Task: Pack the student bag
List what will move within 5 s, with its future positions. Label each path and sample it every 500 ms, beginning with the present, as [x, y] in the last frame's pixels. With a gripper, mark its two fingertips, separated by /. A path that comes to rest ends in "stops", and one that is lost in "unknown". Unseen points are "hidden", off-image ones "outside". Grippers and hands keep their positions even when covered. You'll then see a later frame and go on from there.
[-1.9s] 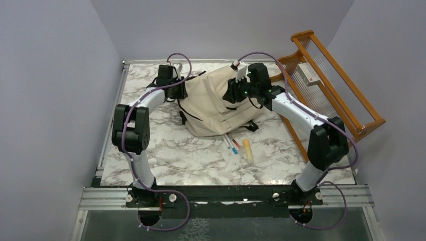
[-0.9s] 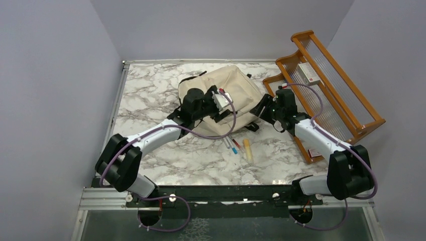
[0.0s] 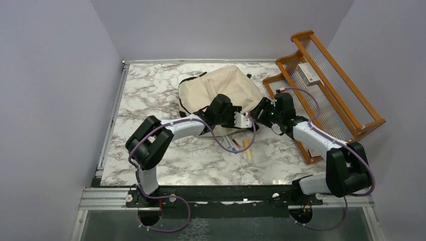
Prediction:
robot's left gripper: [236, 111]/[236, 120] [236, 115]/[236, 116] [235, 113]/[235, 113] [228, 99]/[228, 99] [228, 97]/[228, 97] [228, 92]/[228, 92] [228, 92]/[228, 92] [228, 93]/[228, 93] [227, 94]/[227, 94] [225, 92]/[225, 92] [216, 83]/[216, 83]
robot's right gripper: [248, 114]/[257, 119] [248, 115]/[256, 120] [248, 115]/[256, 120] [246, 112]/[254, 116] [230, 106]/[235, 105] [223, 110]/[227, 108] [221, 108]/[226, 106] [221, 107]/[225, 105] [222, 108]/[223, 107] [224, 109]/[224, 109] [231, 118]/[231, 118]

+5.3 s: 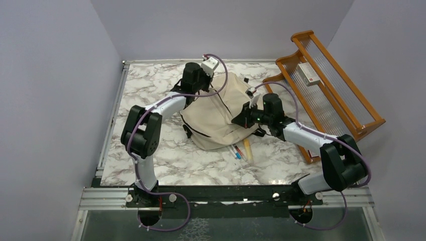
robot's left gripper: [211, 79]/[211, 79] [206, 76]/[206, 76] [198, 69]/[204, 71] [181, 81]/[192, 81] [176, 117]/[187, 114] [177, 124]/[188, 121] [182, 124]/[186, 123] [183, 120]/[184, 120] [181, 108]/[181, 108] [185, 115]/[185, 115] [189, 127]/[189, 127]
robot's right gripper: [232, 121]/[232, 121] [232, 121]/[232, 121] [230, 122]/[232, 120] [232, 100]/[238, 98] [220, 103]/[228, 99] [222, 107]/[230, 102] [227, 104]/[228, 103] [225, 98]/[225, 98] [231, 88]/[231, 88] [239, 95]/[239, 95] [242, 103]/[242, 103]

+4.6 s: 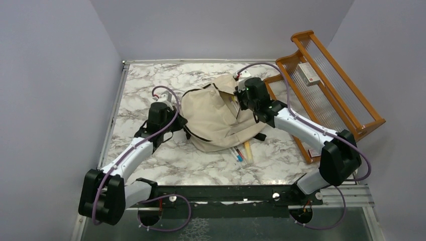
robot's left gripper: [186, 120]/[186, 120] [190, 127]/[190, 127] [192, 112]/[192, 112] [187, 116]/[189, 116] [191, 126]/[200, 124] [211, 146]/[222, 144] [228, 153]/[236, 152] [227, 156]/[234, 156] [228, 156]/[235, 156] [231, 153]/[237, 152] [230, 155]/[234, 155]
robot's right gripper: [240, 98]/[240, 98] [241, 100]/[241, 100] [227, 74]/[227, 74] [235, 90]/[235, 90] [233, 83]/[233, 83] [233, 85]/[233, 85] [236, 88]/[236, 88] [236, 89]/[236, 89] stops

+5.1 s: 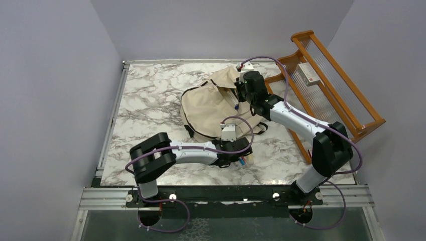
white marker with purple cap: hidden hidden [232, 149] [222, 127] [226, 113] hidden hidden hidden hidden hidden hidden
robot's left gripper: [229, 155]/[233, 155] [228, 156]/[229, 156] [229, 155]/[229, 155] [220, 130]/[220, 130] [227, 113]/[227, 113] [231, 97]/[231, 97] [229, 96]/[235, 94] [217, 106]/[225, 104] [227, 155]/[234, 154] [234, 154]/[242, 154] [235, 156]/[240, 156]

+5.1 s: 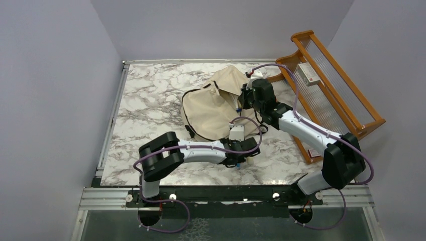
white marker with blue cap: [238, 156] [234, 158] hidden hidden hidden hidden [233, 101] stops
robot's left gripper: [235, 156]/[239, 156] [229, 158]/[231, 158] [228, 160]/[230, 160] [228, 160]/[228, 160] [225, 127]/[225, 127] [231, 116]/[231, 116] [234, 97]/[236, 96] [228, 100]/[236, 97] [218, 123]/[227, 122] [239, 150]/[247, 151] [249, 153]/[254, 155]

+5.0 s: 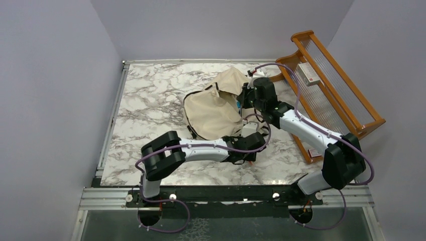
red pen: [247, 154] hidden hidden hidden [232, 136] [228, 120] [228, 111] hidden hidden hidden hidden
robot's left gripper: [248, 154]/[254, 155] [246, 158]/[251, 159] [246, 158]/[249, 159] [239, 158]/[240, 158] [232, 151]/[232, 152] [227, 125]/[228, 125] [231, 102]/[232, 102] [232, 97]/[238, 95] [216, 104]/[224, 102] [231, 146]/[240, 146] [250, 153]/[261, 155]

